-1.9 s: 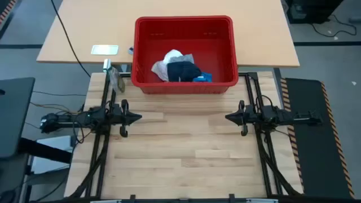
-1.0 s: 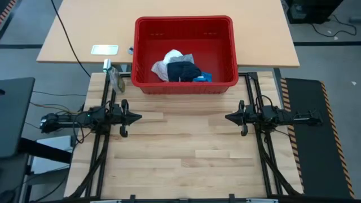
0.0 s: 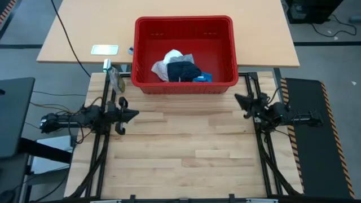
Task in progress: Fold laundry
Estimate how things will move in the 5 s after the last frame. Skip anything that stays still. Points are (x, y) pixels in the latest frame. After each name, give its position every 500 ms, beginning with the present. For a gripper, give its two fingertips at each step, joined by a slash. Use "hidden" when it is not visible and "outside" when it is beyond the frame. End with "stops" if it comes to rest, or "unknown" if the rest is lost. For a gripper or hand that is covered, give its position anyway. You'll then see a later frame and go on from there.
navy blue shorts: (183, 72) (183, 72) (183, 72) (183, 72) (183, 72) (183, 72) (183, 72) (185, 71) (183, 78) (183, 86) (184, 95)
robot's left gripper: (139, 112)/(139, 113) (135, 96)/(134, 96) (146, 88)/(146, 89) (151, 82)/(154, 85) (155, 82)/(158, 85) (160, 79)/(163, 82) (159, 76)/(163, 80) (163, 78)/(166, 81) (173, 76)/(175, 85) (175, 77)/(178, 88) (177, 79)/(178, 81)
robot's right gripper: (235, 93)/(235, 93) (223, 98)/(223, 98) (208, 82)/(208, 82) (199, 77)/(200, 77) (194, 68)/(200, 66) (185, 72)/(191, 67) (185, 75)/(186, 74) (188, 63)/(188, 63) (191, 78)/(190, 77) (193, 84)/(193, 83) (192, 88)/(192, 87)

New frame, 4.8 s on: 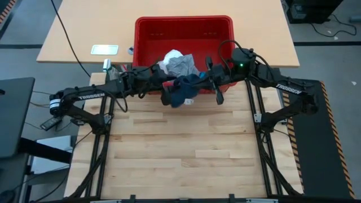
navy blue shorts: (184, 90) (185, 101) (186, 113) (187, 126) (188, 145) (199, 154) (199, 154) (200, 154) (201, 154) (198, 152) (196, 150)
robot's left gripper: (177, 77)/(180, 85) (178, 87)/(178, 87) (169, 99)/(169, 99) (162, 129)/(162, 129) (162, 154)/(162, 154) (166, 163)/(167, 164) (188, 147)/(189, 155) (193, 152)/(192, 160) (192, 156)/(192, 157) (187, 154)/(187, 155) (183, 152)/(183, 153)
robot's right gripper: (192, 87)/(192, 86) (192, 86)/(191, 86) (194, 85)/(194, 84) (195, 115)/(195, 115) (202, 143)/(202, 142) (209, 155)/(212, 151) (217, 162)/(220, 156) (219, 165)/(222, 156) (217, 166)/(221, 158) (214, 172)/(217, 165) (211, 171)/(215, 164)

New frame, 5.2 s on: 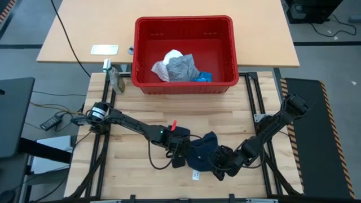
navy blue shorts: (196, 150) (196, 150) (196, 150) (195, 149) (195, 148) (194, 148) (193, 151) (191, 147) (190, 135) (189, 123) (188, 131)
robot's left gripper: (184, 152)/(184, 152) (184, 152)/(184, 152) (184, 152)/(184, 153) (181, 153)/(181, 154) (178, 152)/(178, 153) (178, 152)/(178, 153) (178, 151)/(178, 152) (174, 152)/(175, 153) (173, 137)/(173, 137) (168, 108)/(168, 109) (169, 151)/(170, 152)
robot's right gripper: (209, 170)/(213, 163) (208, 169)/(212, 164) (205, 171)/(209, 165) (207, 165)/(211, 159) (207, 158)/(211, 152) (207, 158)/(211, 154) (204, 164)/(207, 161) (205, 159)/(206, 158) (207, 132)/(207, 132) (206, 101)/(206, 100) (207, 153)/(208, 152)

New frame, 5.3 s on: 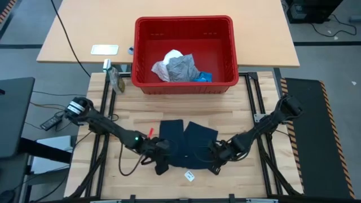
navy blue shorts: (188, 146) (188, 151) (187, 155) (187, 157) (187, 149) (187, 142) stops
robot's left gripper: (168, 157)/(169, 161) (169, 148)/(171, 153) (173, 165)/(174, 170) (166, 166)/(167, 172) (165, 154)/(167, 159) (162, 132)/(164, 137) (175, 154)/(174, 160) (182, 155)/(181, 166) (188, 152)/(186, 164) (188, 162)/(185, 173) (182, 157)/(179, 168)
robot's right gripper: (210, 163)/(213, 159) (204, 154)/(208, 150) (200, 173)/(201, 169) (199, 167)/(200, 163) (208, 145)/(210, 143) (206, 154)/(209, 152) (204, 154)/(206, 151) (204, 156)/(208, 151) (205, 151)/(209, 143) (211, 155)/(213, 147) (210, 157)/(213, 149)

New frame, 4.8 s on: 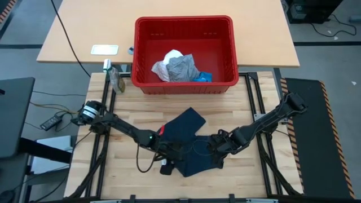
navy blue shorts: (186, 144) (186, 144) (186, 145) (183, 146) (181, 149) (180, 147) (179, 142) (174, 136) (165, 148) (152, 138) (152, 134)
robot's left gripper: (183, 156)/(179, 167) (187, 159)/(183, 168) (183, 164)/(181, 168) (175, 172)/(175, 172) (173, 172)/(173, 172) (169, 172)/(169, 172) (164, 146)/(164, 147) (158, 141)/(158, 141) (152, 165)/(152, 165) (138, 146)/(138, 146) (140, 142)/(140, 143)
robot's right gripper: (211, 156)/(214, 148) (211, 159)/(214, 151) (213, 161)/(215, 153) (218, 171)/(217, 162) (214, 174)/(213, 169) (219, 177)/(219, 177) (206, 144)/(207, 144) (203, 137)/(203, 137) (198, 148)/(198, 148) (175, 128)/(175, 128) (180, 129)/(180, 129)

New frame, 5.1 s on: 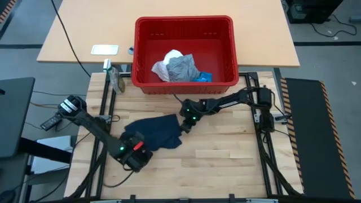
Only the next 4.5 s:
navy blue shorts: (152, 134) (177, 138) (182, 140) (178, 132) (177, 131) (177, 131) (177, 131) (178, 132) (182, 137) (185, 142)
robot's left gripper: (145, 144)/(145, 144) (165, 148)/(166, 149) (162, 127)/(162, 127) (160, 116)/(161, 116) (157, 117)/(162, 118) (167, 127)/(169, 132) (167, 115)/(170, 119) (160, 109)/(164, 112) (163, 126)/(167, 128) (167, 131)/(169, 135)
robot's right gripper: (184, 129)/(184, 129) (214, 148)/(214, 148) (205, 136)/(205, 136) (201, 129)/(202, 129) (198, 122)/(202, 120) (196, 140)/(196, 137) (194, 142)/(195, 140) (194, 141)/(195, 139) (198, 132)/(199, 129) (201, 156)/(202, 154)

